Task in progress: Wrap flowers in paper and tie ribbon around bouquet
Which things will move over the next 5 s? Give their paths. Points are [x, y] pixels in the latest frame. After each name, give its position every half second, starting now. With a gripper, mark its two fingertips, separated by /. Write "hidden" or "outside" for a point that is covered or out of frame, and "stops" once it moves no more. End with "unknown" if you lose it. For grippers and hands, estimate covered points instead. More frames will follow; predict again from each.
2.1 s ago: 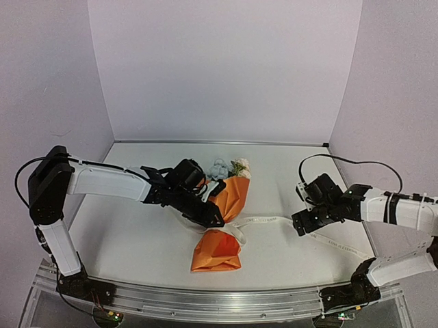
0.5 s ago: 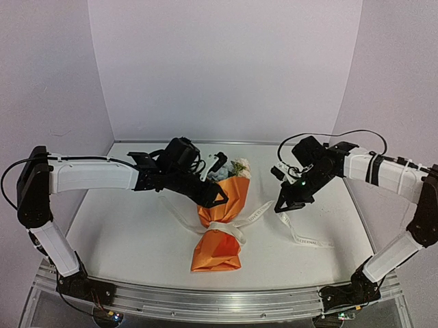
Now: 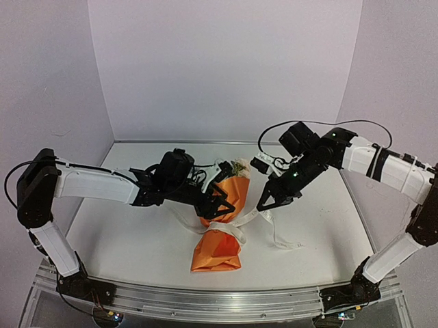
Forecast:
cream printed ribbon: [237, 226] [235, 227] [235, 228] [235, 228] [234, 228] [233, 229] [231, 229] [230, 230] stops
left gripper: [228, 195]/[235, 209] [238, 197]/[242, 214] [237, 196]/[241, 214] [235, 196]/[240, 213] [236, 200]/[240, 214] [236, 211]/[236, 214] [229, 212]/[229, 214] [219, 216]/[219, 218] [208, 221]/[208, 223] [203, 223]/[203, 225] [202, 223]/[202, 225]
right gripper: [257, 208]/[259, 210] [248, 202]/[250, 205] [240, 204]/[242, 207] [235, 206]/[237, 209] [232, 206]/[234, 209] [230, 207]/[232, 210] [235, 220]/[238, 225] [236, 226]/[239, 230] [238, 233]/[241, 236] [237, 235]/[240, 239] [237, 236]/[240, 240]

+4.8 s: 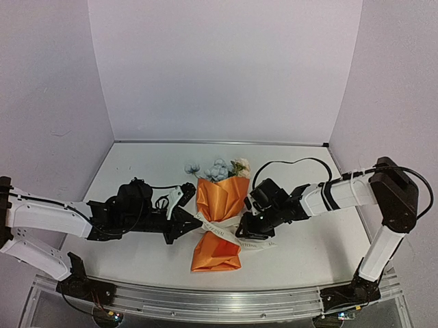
cream printed ribbon: [227, 232] [227, 233] [227, 233] [229, 227] [232, 226] [236, 230] stops
left gripper: [203, 223]/[203, 225] [202, 223]/[202, 225] [200, 221]/[200, 223] [197, 221]/[197, 223] [216, 224]/[216, 227] [242, 233]/[244, 242] [224, 210]/[231, 221] [216, 202]/[224, 214] [220, 207]/[228, 220] [222, 209]/[230, 221] [226, 212]/[229, 218]
right gripper: [235, 234]/[239, 238] [238, 239]/[242, 243] [242, 238]/[245, 242] [250, 225]/[253, 228] [237, 207]/[239, 210] [231, 199]/[233, 201] [229, 200]/[231, 202] [227, 204]/[229, 207] [224, 201]/[226, 204] stops

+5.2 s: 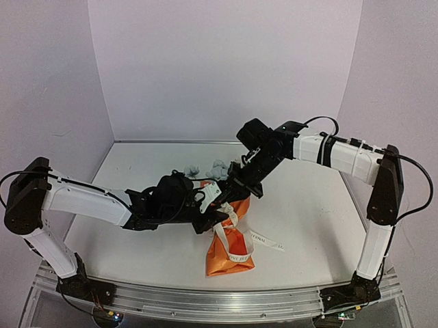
cream printed ribbon: [236, 232] [236, 232] [238, 233] [237, 233] [232, 232] [227, 232] [222, 232] [222, 231] [223, 229] [225, 229] [226, 231]
left gripper: [228, 214]/[229, 217] [226, 210]/[226, 213] [230, 210]/[230, 213] [226, 213]/[226, 216] [220, 212]/[220, 215] [216, 211]/[216, 214] [212, 211]/[212, 213] [210, 210]/[210, 213] [207, 210]/[207, 213] [208, 216]/[208, 218] [210, 227]/[210, 230]
right gripper: [221, 200]/[223, 203] [222, 202]/[224, 205] [229, 207]/[240, 215] [243, 218]/[257, 221] [237, 246]/[246, 249] [226, 253]/[234, 255] [216, 257]/[223, 260] [217, 253]/[221, 256] [226, 240]/[228, 242] [237, 230]/[239, 233] [236, 231]/[238, 234]

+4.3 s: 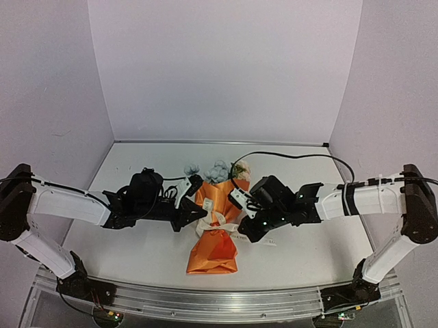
left gripper: [207, 212]/[207, 215] [210, 223]/[209, 226] [212, 234]/[211, 238] [215, 243]/[215, 248] [222, 243]/[225, 257] [217, 235]/[221, 252] [205, 209]/[203, 213] [206, 223]/[205, 226] [209, 225]/[208, 228] [212, 224]/[211, 227] [214, 223]/[213, 226]
right gripper: [237, 230]/[240, 232] [236, 231]/[239, 233] [236, 232]/[238, 234] [235, 232]/[237, 235] [236, 231]/[238, 234] [237, 232]/[239, 234] [237, 234]/[239, 236] [237, 234]/[239, 236] [237, 234]/[239, 236] [235, 232]/[237, 235] [227, 226]/[229, 230]

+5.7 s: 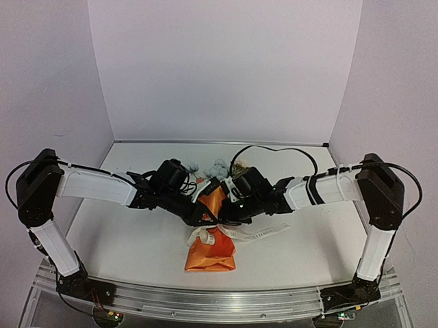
cream printed ribbon: [225, 230] [223, 226] [221, 222] stops
left gripper: [218, 221]/[216, 224] [221, 216]/[218, 220] [222, 211]/[218, 217] [220, 202]/[217, 207] [212, 197]/[209, 201] [211, 210]/[207, 215] [214, 209]/[209, 213] [212, 209]/[206, 213] [213, 208]/[210, 211] stops
right gripper: [218, 218]/[220, 223] [218, 218]/[221, 223] [216, 215]/[220, 220] [216, 215]/[220, 219] [216, 215]/[220, 219] [216, 215]/[220, 219] [216, 215]/[220, 219] [215, 215]/[219, 219] [220, 215]/[224, 219] [218, 223]/[224, 228] [210, 226]/[217, 231]

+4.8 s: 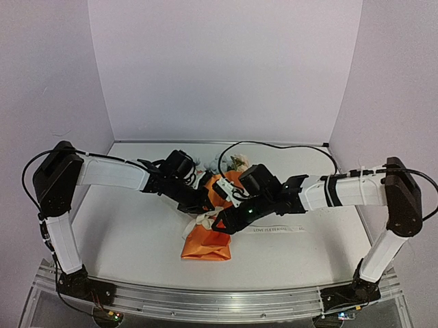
orange-wrapped flower bouquet: [214, 208] [214, 208] [214, 208] [214, 210] [214, 211] [220, 213] stops
cream printed ribbon: [222, 221] [222, 221] [222, 221] [222, 220] [221, 219] [216, 219] [214, 219] [212, 220] [209, 221] stops
left gripper: [215, 208]/[211, 211] [214, 209]/[211, 212] [212, 210]/[209, 213] [207, 208]/[205, 211] [196, 208]/[194, 211] [182, 207]/[181, 209] [178, 207]/[176, 209] [173, 206]/[172, 209] [167, 205]/[166, 208] [172, 197]/[170, 200] [176, 189]/[174, 193]
right gripper: [211, 227]/[219, 232] [206, 225]/[212, 230] [210, 224]/[212, 227] [222, 224]/[224, 227] [233, 222]/[235, 225] [242, 217]/[244, 221] [244, 218]/[246, 223] [244, 220]/[247, 225] [244, 223]/[247, 228] [243, 223]/[249, 231] [242, 223]/[252, 234]

